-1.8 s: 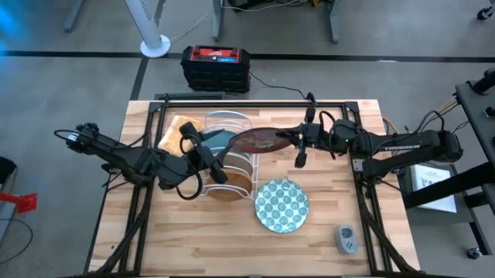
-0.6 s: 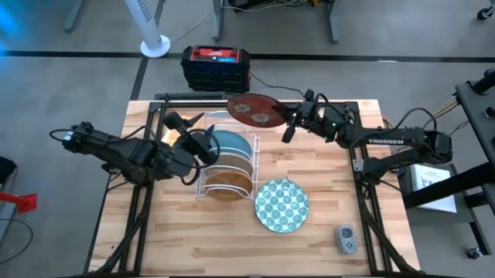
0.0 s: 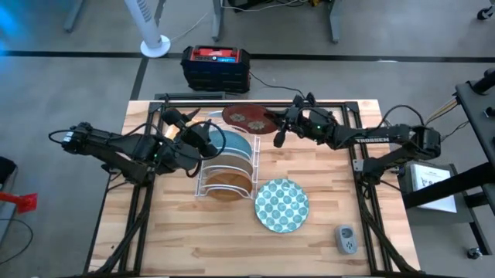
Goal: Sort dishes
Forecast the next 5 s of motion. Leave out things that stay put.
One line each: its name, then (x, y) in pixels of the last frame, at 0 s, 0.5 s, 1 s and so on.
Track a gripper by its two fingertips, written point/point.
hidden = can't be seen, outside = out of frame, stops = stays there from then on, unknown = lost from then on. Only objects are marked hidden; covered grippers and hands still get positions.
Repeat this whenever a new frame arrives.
dark red floral plate: (251, 119) (246, 125) (241, 131) (238, 134) (238, 136) (236, 137) (235, 139) (234, 139) (232, 137) stops
robot's right gripper: (266, 113)/(266, 112) (259, 118)/(259, 118) (254, 124)/(254, 123) (249, 126)/(249, 125) (248, 127)/(249, 126) (248, 129)/(248, 128) (248, 130)/(248, 129) (248, 130)/(248, 129) (248, 130)/(249, 128) (247, 131)/(249, 125) (249, 133)/(252, 125)

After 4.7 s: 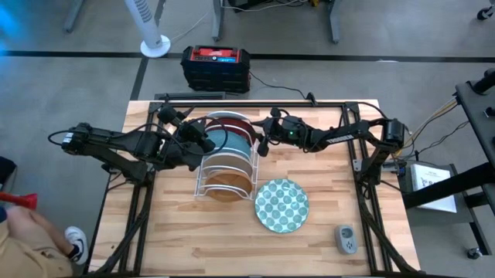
robot's left gripper: (195, 106)/(205, 115) (198, 109)/(208, 118) (215, 137)/(221, 149) (221, 160)/(226, 173) (222, 161)/(228, 174) (223, 162)/(228, 174) (226, 165)/(230, 177) (236, 186)/(237, 198) (249, 204)/(250, 215) (254, 200)/(257, 211) (259, 202)/(262, 214)
robot's right gripper: (247, 131)/(250, 124) (253, 134)/(257, 126) (279, 153)/(282, 145) (292, 178)/(295, 169) (295, 187)/(299, 179) (296, 195)/(300, 187) (295, 191)/(297, 188) (297, 189)/(297, 189) (298, 192)/(298, 192) (295, 191)/(295, 191) (296, 187)/(296, 187)

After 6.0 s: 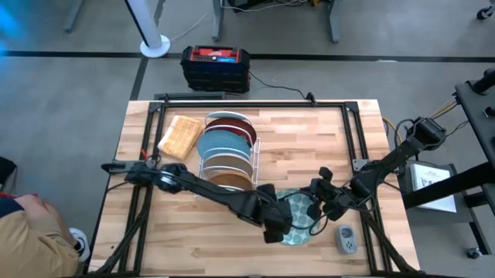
robot's left gripper: (277, 205)/(280, 218) (276, 203)/(277, 210) (274, 219)/(274, 220) stops
robot's right gripper: (300, 190)/(300, 190) (302, 191)/(302, 191) (302, 191)/(302, 191) (304, 191)/(304, 191) (304, 191)/(304, 191) (304, 191)/(304, 191) (304, 199)/(307, 194) (311, 205)/(317, 199) (313, 216)/(319, 208) (304, 214)/(307, 210) (304, 210)/(304, 210)

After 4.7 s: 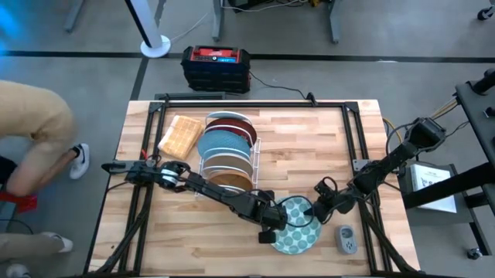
teal dotted plate: (293, 225) (294, 225) (294, 225) (291, 221) (289, 217) (288, 199) (289, 163) (291, 127) (280, 116) (271, 112) (263, 114)
robot's left gripper: (272, 218)/(272, 218) (274, 218)/(274, 218) (276, 215)/(276, 215) (280, 213)/(280, 219) (275, 207)/(275, 213) (253, 185)/(254, 192) (211, 145)/(215, 152) (203, 124)/(207, 129) (202, 118)/(206, 123) (193, 109)/(198, 114) (188, 102)/(192, 106)
robot's right gripper: (304, 214)/(306, 211) (305, 210)/(305, 210) (304, 209)/(304, 209) (304, 210)/(304, 209) (301, 203)/(301, 203) (302, 189)/(302, 189) (313, 154)/(313, 154) (315, 124)/(315, 124) (301, 111)/(301, 111) (294, 107)/(294, 107) (284, 109)/(284, 109)

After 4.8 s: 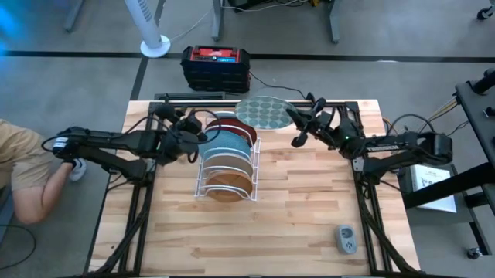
teal dotted plate: (267, 113) (258, 115) (255, 117) (250, 120) (245, 124) (243, 127) (242, 127) (242, 129) (242, 132) stops
robot's right gripper: (288, 108)/(288, 108) (279, 110)/(279, 110) (276, 111)/(276, 111) (269, 114)/(269, 114) (262, 117)/(262, 117) (260, 118)/(260, 118) (259, 121)/(259, 121) (259, 122)/(259, 122) stops

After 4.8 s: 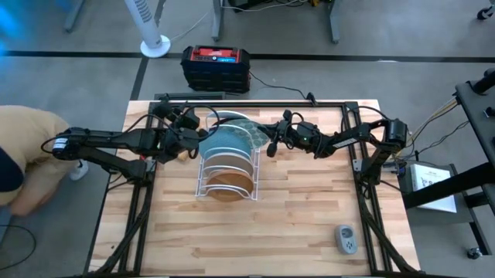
robot's left gripper: (187, 101)/(192, 105) (188, 102)/(193, 106) (188, 102)/(193, 106) (188, 102)/(193, 106) (188, 102)/(193, 106) (188, 102)/(193, 106) (188, 102)/(193, 106) (188, 102)/(194, 106) (188, 102)/(194, 106) (188, 102)/(194, 106) (200, 124)/(203, 130)
robot's right gripper: (259, 126)/(259, 126) (259, 126)/(259, 126) (259, 126)/(259, 126) (258, 126)/(259, 124) (258, 125)/(259, 124) (261, 125)/(261, 124) (260, 131)/(260, 131) (259, 129)/(259, 129) (259, 130)/(259, 130) (260, 128)/(260, 128) (270, 145)/(270, 145)

